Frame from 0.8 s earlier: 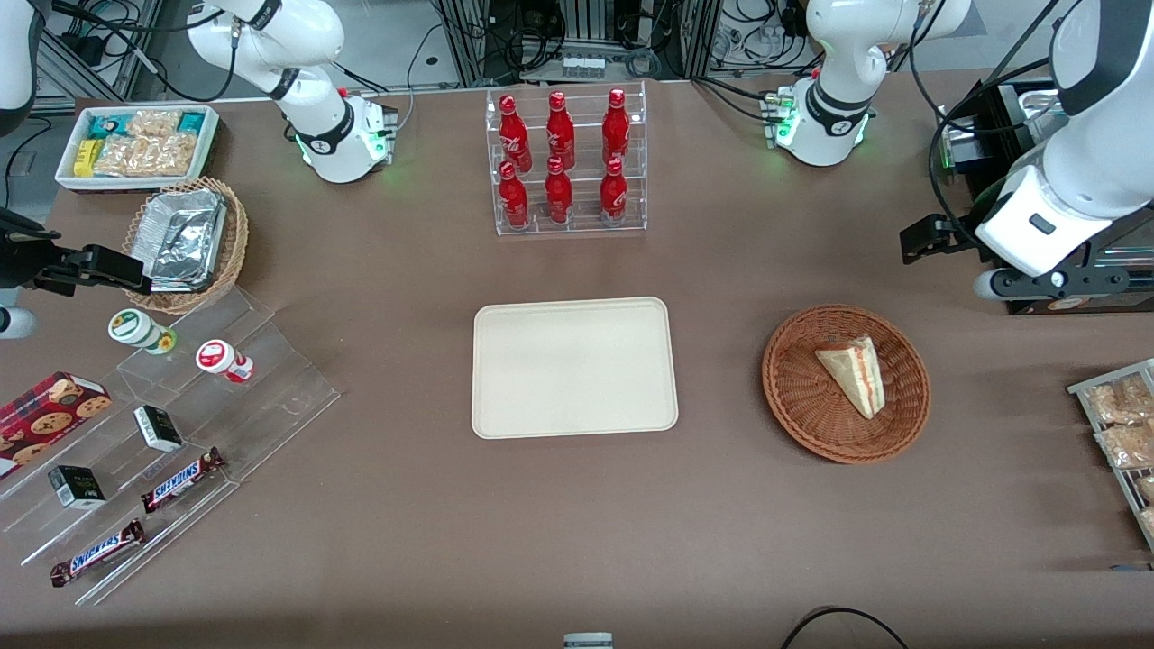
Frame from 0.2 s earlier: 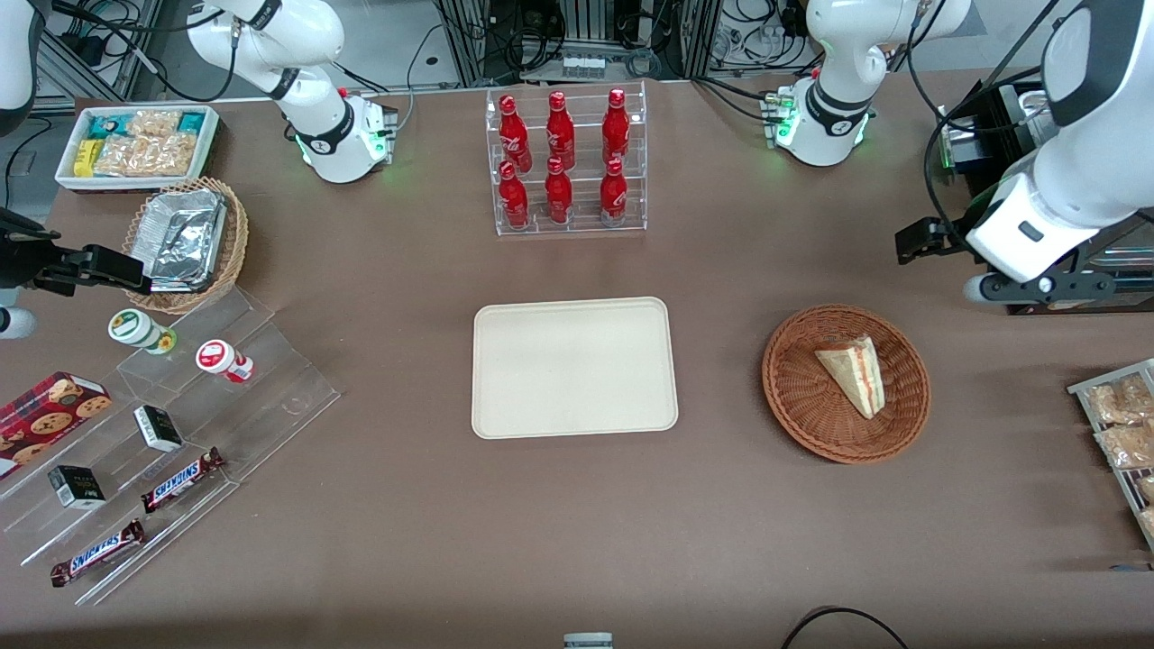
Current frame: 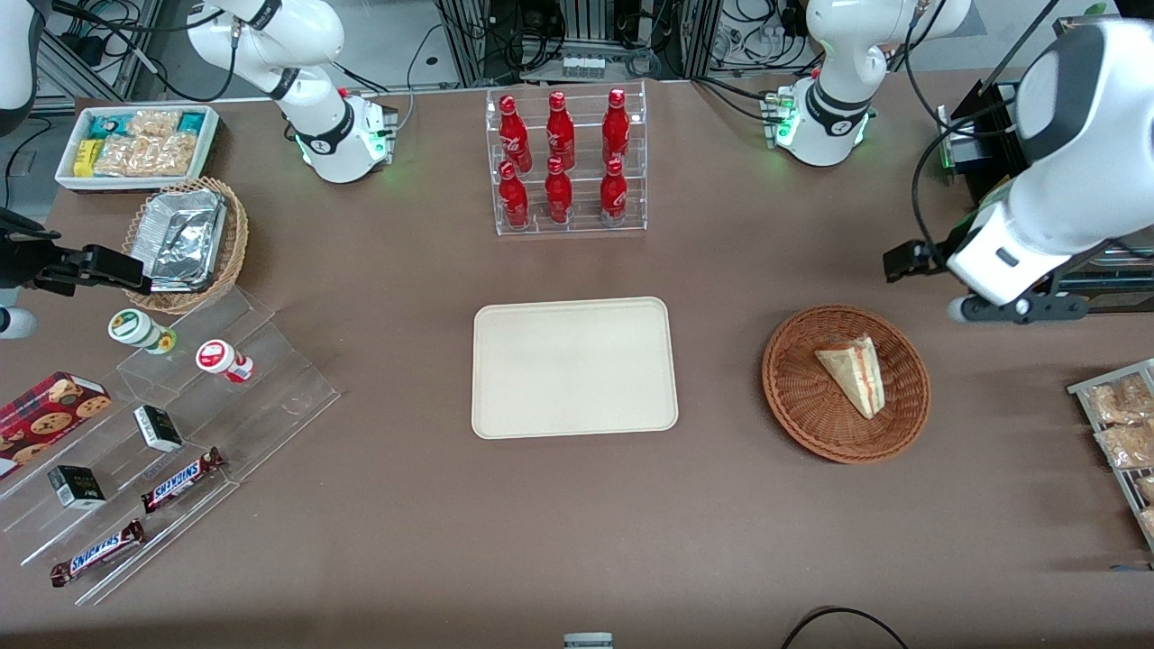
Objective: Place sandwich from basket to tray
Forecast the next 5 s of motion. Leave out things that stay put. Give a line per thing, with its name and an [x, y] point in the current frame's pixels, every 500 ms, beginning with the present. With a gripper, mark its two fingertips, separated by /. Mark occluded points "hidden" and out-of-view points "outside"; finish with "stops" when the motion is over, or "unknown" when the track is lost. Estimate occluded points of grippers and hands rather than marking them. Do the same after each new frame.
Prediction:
triangular sandwich: [855, 375] [855, 375] [855, 375] [855, 375] [855, 375] [855, 375] [855, 375] [858, 373] [795, 375] [729, 376] [657, 374]
gripper: [892, 275]/[958, 274] [862, 313]/[921, 311] [844, 330]/[898, 328] [855, 340]/[906, 333] [853, 368]/[890, 340] [847, 368]/[883, 340] [837, 367]/[873, 340] [849, 359]/[864, 348] [828, 352]/[836, 347] [729, 349]/[738, 346] [652, 347]/[660, 345]

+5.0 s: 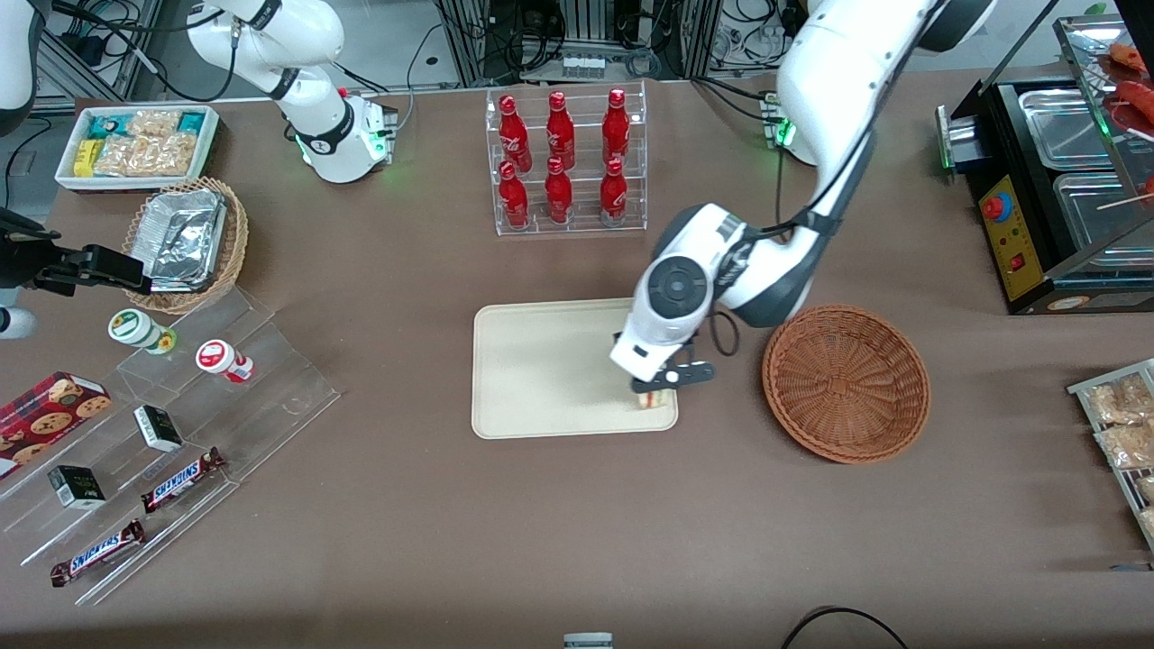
triangular sandwich: [651, 373] [615, 368] [578, 363] stops
gripper: [646, 346]/[655, 344] [593, 339]/[602, 337] [568, 333]/[576, 332] [569, 343]/[578, 341] [564, 347]/[578, 343] [542, 352]/[587, 340] [543, 345]/[593, 331] [570, 334]/[625, 320] [623, 349]/[681, 338] [686, 347]/[748, 343] [756, 321]/[823, 324]

